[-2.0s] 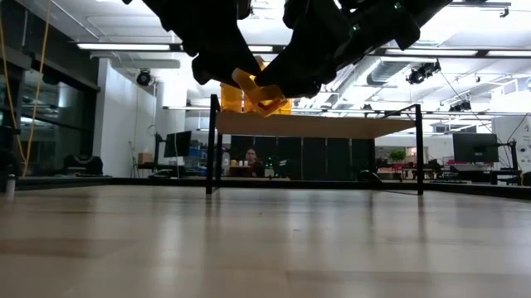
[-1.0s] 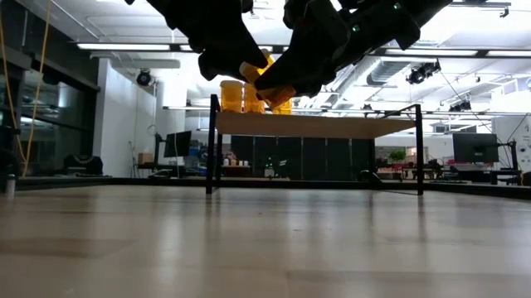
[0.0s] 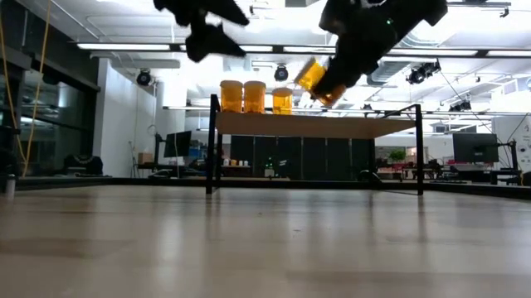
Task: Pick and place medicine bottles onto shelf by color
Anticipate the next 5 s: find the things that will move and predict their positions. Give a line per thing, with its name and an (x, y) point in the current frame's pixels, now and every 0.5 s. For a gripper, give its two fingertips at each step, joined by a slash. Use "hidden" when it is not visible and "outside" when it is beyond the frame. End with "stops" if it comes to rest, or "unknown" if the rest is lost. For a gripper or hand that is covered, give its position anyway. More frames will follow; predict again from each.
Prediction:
amber pill bottle: (320, 83) (337, 70) (300, 78) (286, 92) (287, 97) stops
robot's left gripper: (246, 58)/(248, 31) (245, 27)/outside (246, 23)/outside (247, 19)/outside (246, 20)/outside (246, 20)/outside (246, 20)/outside (246, 22)/outside (245, 25)/outside (244, 27)/outside (245, 30)/(251, 1)
robot's right gripper: (316, 96)/(313, 102) (322, 68)/(327, 81) (285, 84)/(294, 92) (273, 94)/(283, 101) (274, 100)/(285, 107) (273, 99)/(286, 109) (272, 99)/(287, 110) (287, 96)/(301, 103) (295, 95)/(305, 102) (301, 98)/(302, 99) (298, 94)/(298, 94)

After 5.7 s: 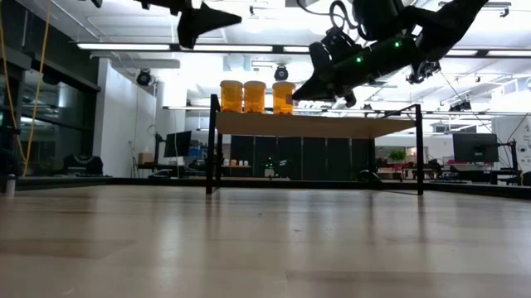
robot's left gripper: (242, 20)/outside outside outside (172, 9)/(172, 9) (134, 25)/(134, 25) (136, 65)/(136, 65) stops
robot's right gripper: (293, 97)/(293, 97) (314, 61)/(314, 61) (336, 3)/(336, 3) (336, 3)/(336, 3) (336, 4)/(336, 4) (336, 4)/(336, 4) (369, 5)/(369, 5) (430, 8)/(430, 8) (410, 51)/(410, 51) (406, 87)/(406, 87) (406, 87)/(406, 87)

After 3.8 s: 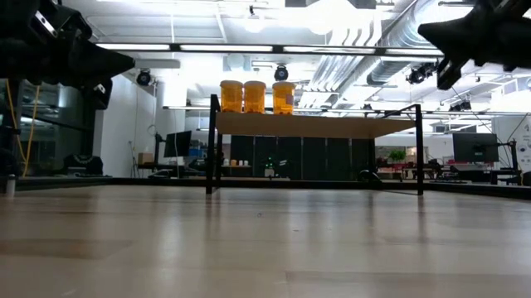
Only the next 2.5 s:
robot's right gripper: (418, 31)/(418, 31) (407, 85)/(407, 85) stops

